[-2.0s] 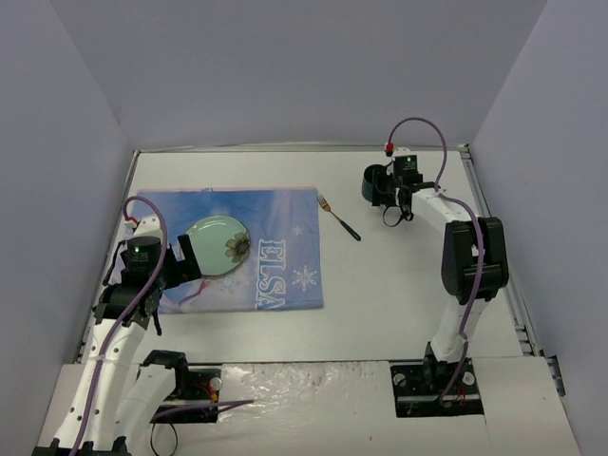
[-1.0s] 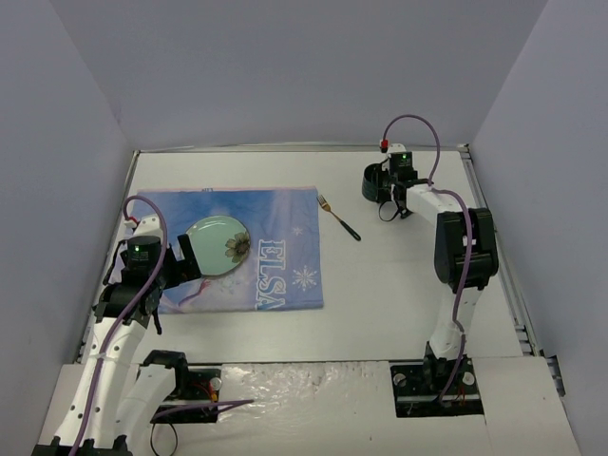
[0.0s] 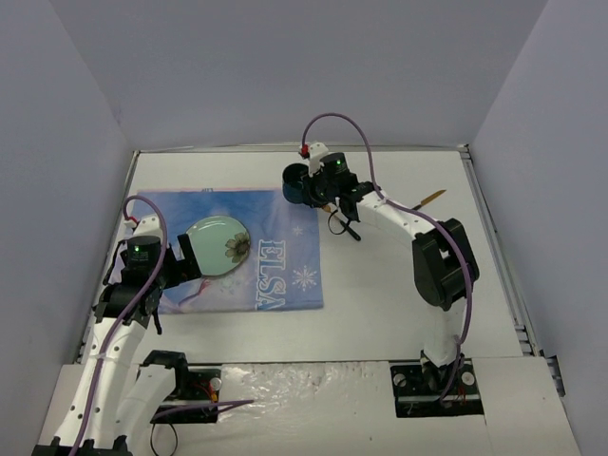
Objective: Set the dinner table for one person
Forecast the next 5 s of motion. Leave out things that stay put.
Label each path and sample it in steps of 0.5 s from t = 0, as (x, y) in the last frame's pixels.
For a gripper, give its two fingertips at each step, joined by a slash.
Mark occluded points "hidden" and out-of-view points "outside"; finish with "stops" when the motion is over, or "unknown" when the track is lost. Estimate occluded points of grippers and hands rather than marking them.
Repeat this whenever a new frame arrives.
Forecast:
gold knife with green handle: (424, 203) (424, 203) (424, 203) (424, 203) (424, 203) (424, 203) (424, 203) (424, 218) hidden (299, 249) (288, 256)
robot's right gripper: (305, 195)/(307, 194) (304, 205)/(306, 204) (302, 205)/(304, 204) (299, 205)/(321, 196) (404, 176)/(431, 186) (407, 204)/(426, 214) (413, 207)/(418, 210) (415, 225)/(416, 225) (335, 234)/(337, 235) (294, 258)/(296, 258) (286, 266)/(287, 266)

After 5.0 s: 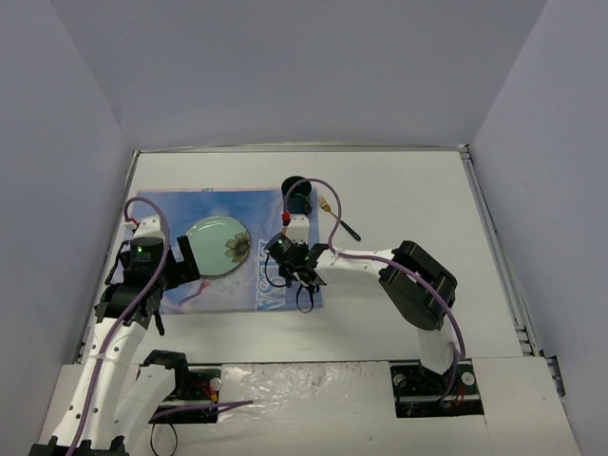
gold fork with green handle: (339, 219) (339, 219) (339, 219) (339, 219) (339, 219) (339, 219) (338, 220) (344, 247) (349, 270) (343, 259) (341, 254)
robot's left gripper: (157, 274)/(192, 265) (157, 274)/(192, 265) (157, 274)/(192, 265) (171, 274)/(204, 263) (183, 270)/(214, 258) (178, 275)/(210, 262) (178, 276)/(210, 264) (182, 276)/(215, 265) (209, 270)/(242, 265) (266, 262)/(297, 269) (310, 262)/(338, 271)
robot's right gripper: (286, 266)/(287, 266) (284, 268)/(286, 268) (277, 268)/(291, 268) (332, 214)/(357, 216) (344, 214)/(361, 211) (331, 213)/(340, 209) (331, 217)/(334, 215) (354, 237)/(354, 237) (349, 266)/(349, 266) (344, 257)/(344, 257) (340, 248)/(340, 248)

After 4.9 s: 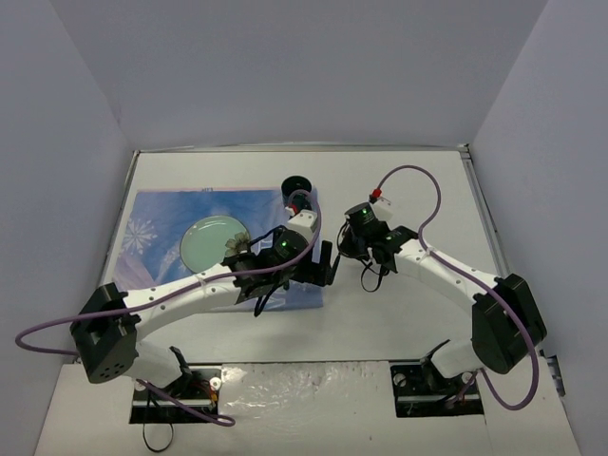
gold fork with green handle: (340, 254) (343, 259) (342, 270) (341, 272) (340, 271) (340, 271) (340, 271) (334, 267) (273, 239) (188, 240) (154, 246)
robot's left gripper: (303, 260)/(332, 269) (313, 264)/(340, 273) (280, 268)/(310, 275) (279, 270)/(309, 277) (323, 259)/(352, 269) (338, 273)/(360, 283) (337, 271)/(352, 276) (344, 275)/(344, 275) (301, 229)/(301, 229) (176, 238)/(176, 238) (153, 248)/(153, 248)
robot's right gripper: (340, 248)/(340, 248) (343, 247)/(343, 247) (347, 271)/(347, 271) (337, 261)/(357, 267) (412, 219)/(441, 239) (427, 233)/(457, 254) (428, 234)/(458, 255) (428, 234)/(458, 255) (426, 227)/(456, 246) (410, 225)/(440, 242) (394, 233)/(425, 246)

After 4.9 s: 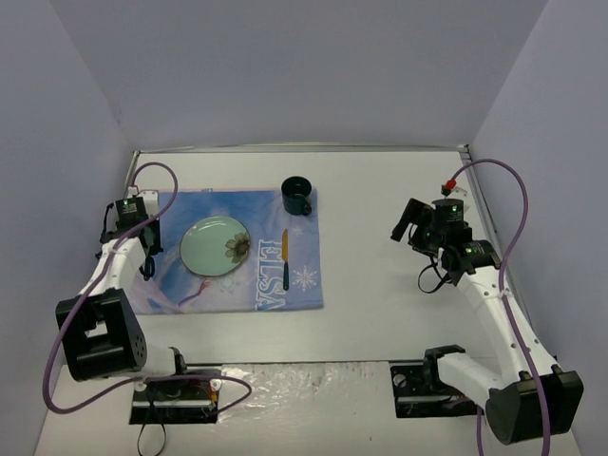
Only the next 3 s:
gold fork with green handle: (154, 245) (153, 249) (156, 257) stops
robot's left gripper: (151, 247)/(151, 247) (154, 248)/(155, 248) (159, 257)/(159, 257) (149, 256)/(165, 256) (107, 203)/(140, 198) (93, 209)/(140, 202) (92, 270)/(139, 259)
robot's right gripper: (395, 231)/(426, 244) (394, 237)/(425, 250) (394, 236)/(425, 249) (394, 237)/(425, 249) (406, 212)/(440, 222) (439, 188)/(482, 196) (446, 196)/(489, 206)

